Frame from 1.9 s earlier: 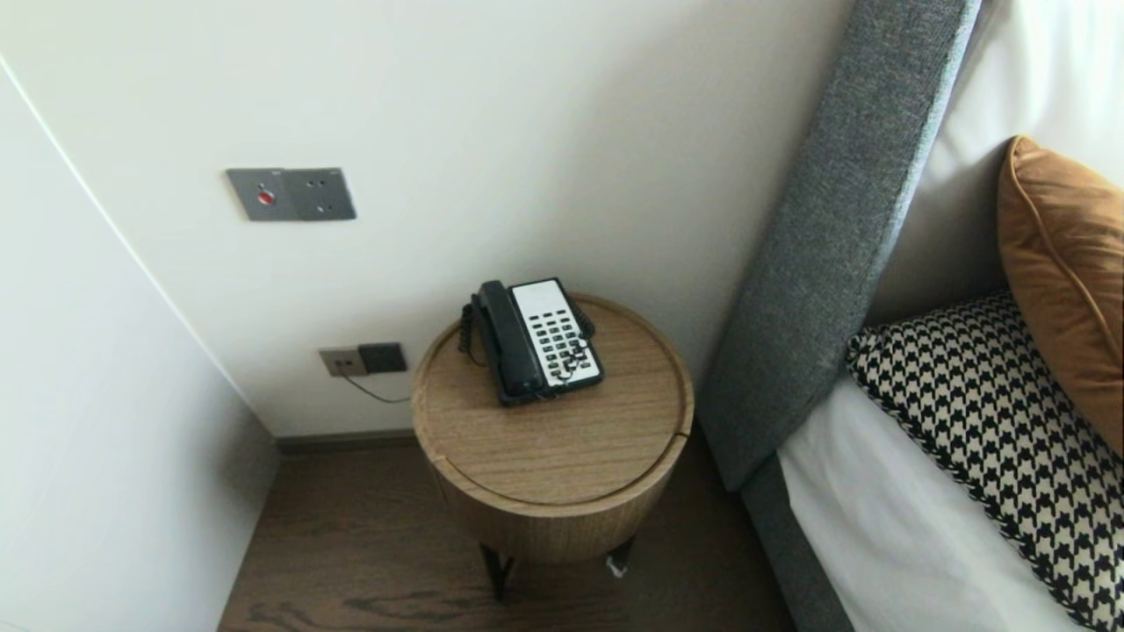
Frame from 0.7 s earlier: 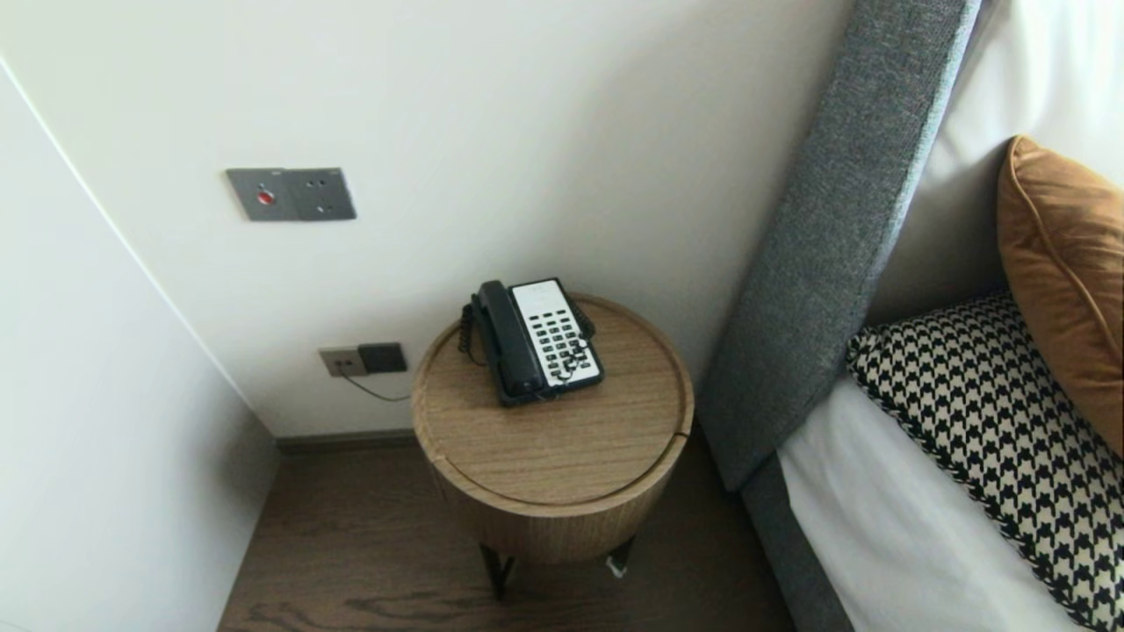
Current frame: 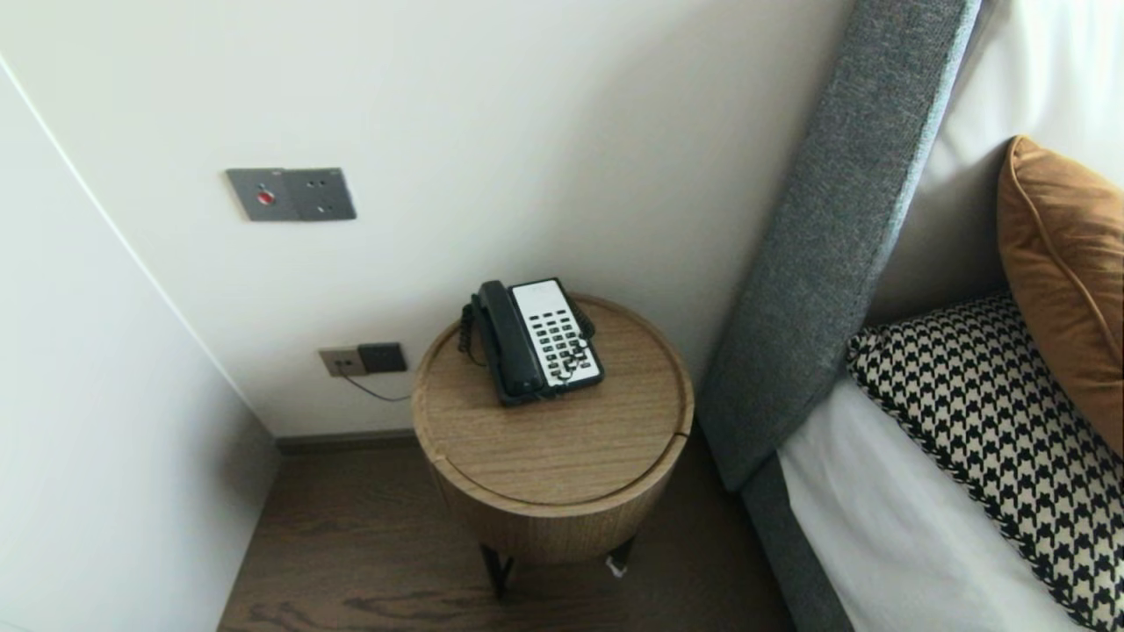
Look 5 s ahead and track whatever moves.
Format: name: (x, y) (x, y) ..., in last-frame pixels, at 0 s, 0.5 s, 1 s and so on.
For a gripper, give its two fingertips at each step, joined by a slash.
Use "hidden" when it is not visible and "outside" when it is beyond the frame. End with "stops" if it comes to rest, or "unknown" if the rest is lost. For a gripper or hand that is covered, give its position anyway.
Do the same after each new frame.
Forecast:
robot's right gripper: outside outside (1023, 441)/(1027, 439) (857, 423)/(860, 422) (748, 394)/(750, 393) (636, 405)/(639, 403) (603, 444)/(605, 442) (594, 461)/(596, 459) (588, 466)/(590, 465) (586, 474)/(587, 473) (574, 491)/(576, 489)

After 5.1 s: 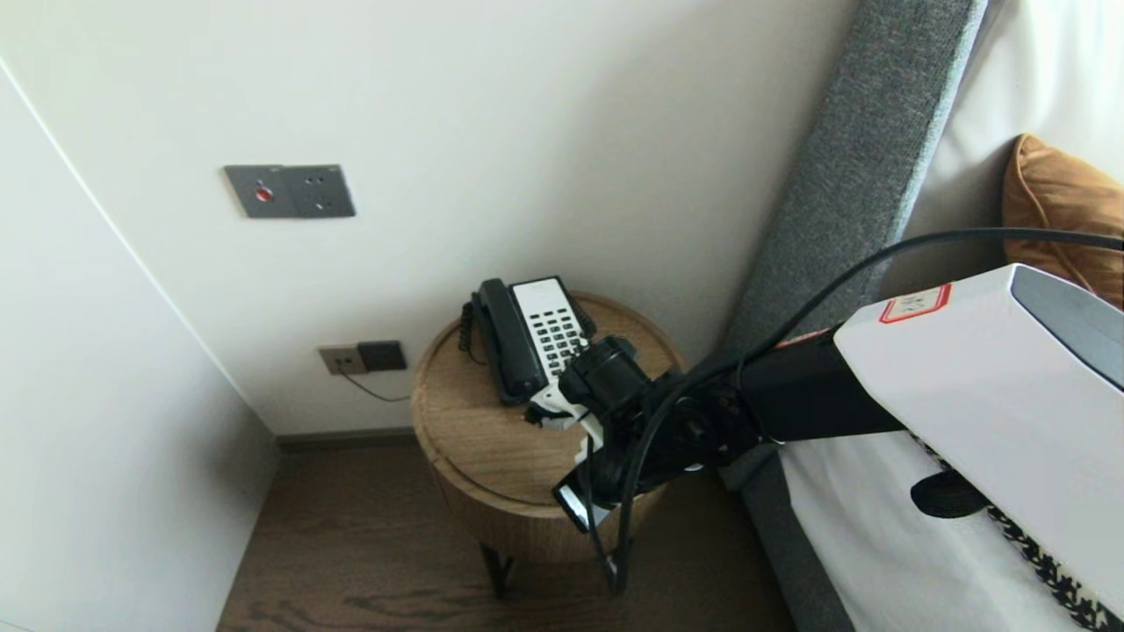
wooden drawer with curved front: (557, 476) (559, 489) (560, 500) (562, 509) (563, 519) (565, 534) (570, 557) (572, 570) (574, 583) stops
black remote control: hidden hidden hidden hidden hidden (567, 527) (569, 550) (571, 566) (573, 581) (574, 592) (574, 592)
robot's right gripper: (573, 493)/(575, 491) (561, 517)/(563, 515) (563, 525)/(565, 523) (568, 526)/(569, 524) (574, 541)/(576, 539) (575, 577)/(577, 575) (568, 612)/(570, 609) outside outside outside (608, 564)/(611, 561)

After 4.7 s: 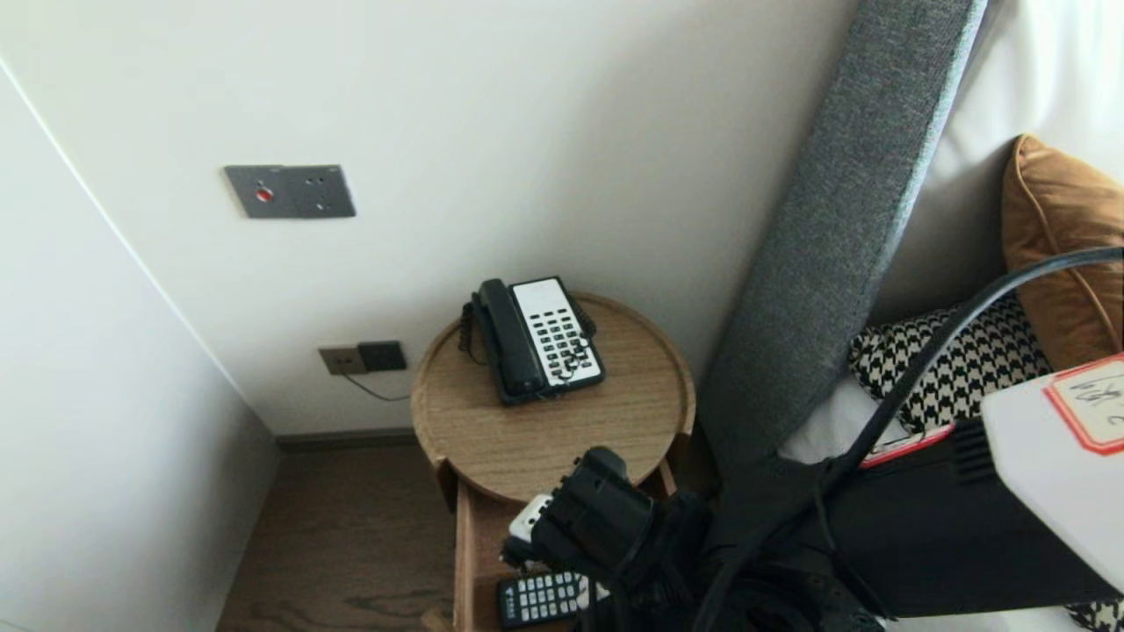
robot's right gripper: (584, 629)/(586, 626) (635, 524)/(638, 522) (695, 444)/(698, 443) (728, 431)/(731, 429) (773, 438)/(776, 437) (800, 414)/(803, 413) (791, 416)/(794, 414) (757, 411)/(769, 404) (683, 454)/(742, 407) (632, 513)/(696, 439) (623, 578)/(681, 491)

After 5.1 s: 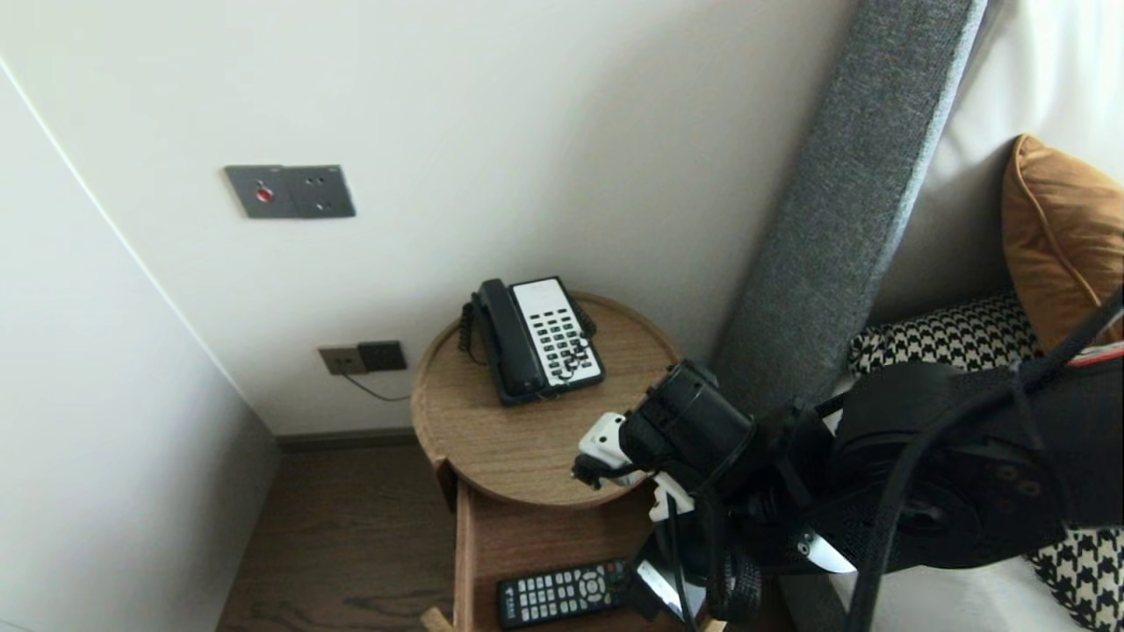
robot's right gripper: (620, 581)/(677, 494) (602, 589)/(656, 503) (614, 630)/(663, 532) outside/(663, 541) outside/(638, 534) outside/(632, 544) outside/(625, 544) outside/(612, 543) outside/(613, 542) (590, 616)/(615, 532) (589, 609)/(615, 528)

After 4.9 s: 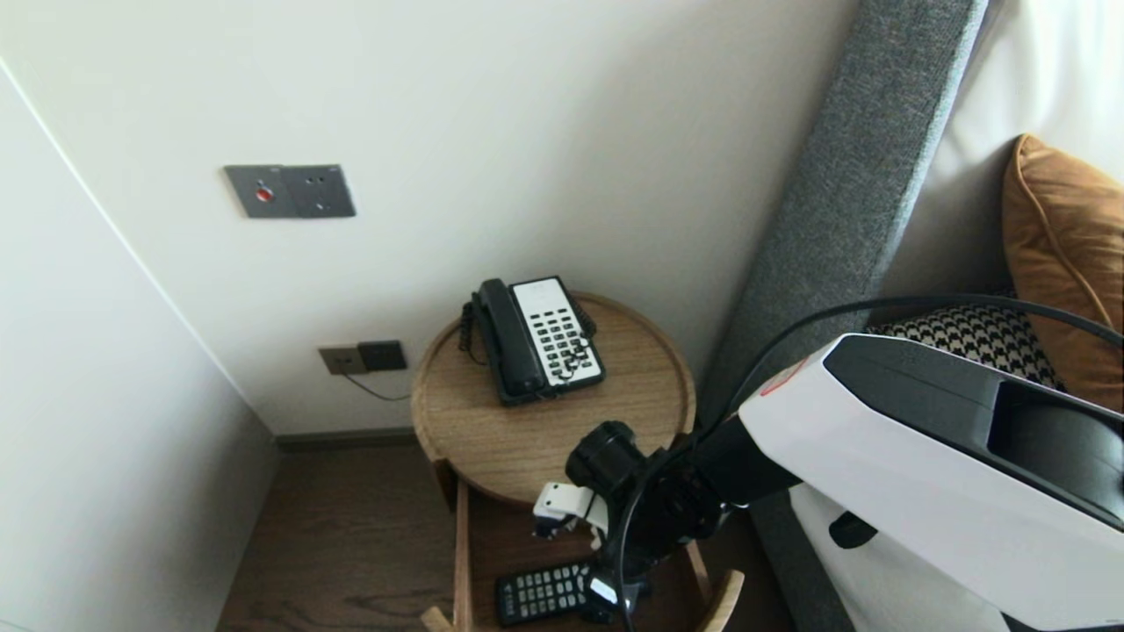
black remote control: (573, 586) (571, 585) (572, 574) (573, 563) (577, 560) (582, 557) (587, 555) (593, 548) stops
robot's right gripper: (588, 609)/(614, 528) (590, 610)/(616, 529) (587, 605)/(611, 533) (594, 588)/(607, 547) (608, 600)/(621, 559) (619, 601)/(631, 559) (609, 580)/(623, 539) (609, 571)/(623, 530) (617, 565)/(631, 523) (621, 560)/(635, 517) (613, 567)/(627, 521)

